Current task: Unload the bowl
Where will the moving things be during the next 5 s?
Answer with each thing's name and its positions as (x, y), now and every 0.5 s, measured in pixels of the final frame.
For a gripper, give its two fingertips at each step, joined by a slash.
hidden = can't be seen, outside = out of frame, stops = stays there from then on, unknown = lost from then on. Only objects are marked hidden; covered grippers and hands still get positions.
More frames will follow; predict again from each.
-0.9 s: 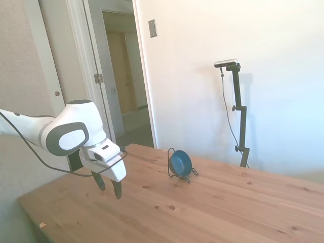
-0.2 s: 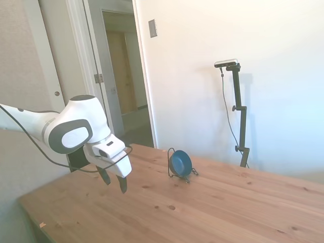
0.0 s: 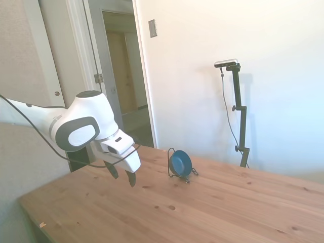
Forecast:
gripper: (134, 184)/(118, 176) (155, 170)/(139, 164) (170, 163)/(153, 158) (178, 158)/(162, 154) (182, 158)/(165, 153) (181, 159)/(164, 153) (184, 160)/(167, 154) (182, 161)/(167, 155) (181, 162)/(167, 156) (177, 162)/(169, 158) (172, 157)/(172, 157)

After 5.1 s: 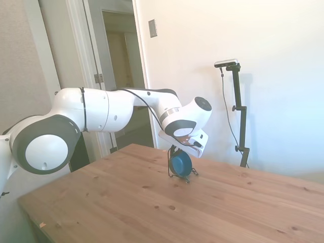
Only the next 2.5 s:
blue bowl: (181, 164) (183, 158) (172, 151) (158, 172) (153, 187) (155, 192)
gripper: (172, 156)/(172, 156) (174, 151)/(174, 151) (163, 144)/(163, 144) (144, 162)/(144, 162) (138, 181)/(138, 181) (140, 187)/(140, 187)

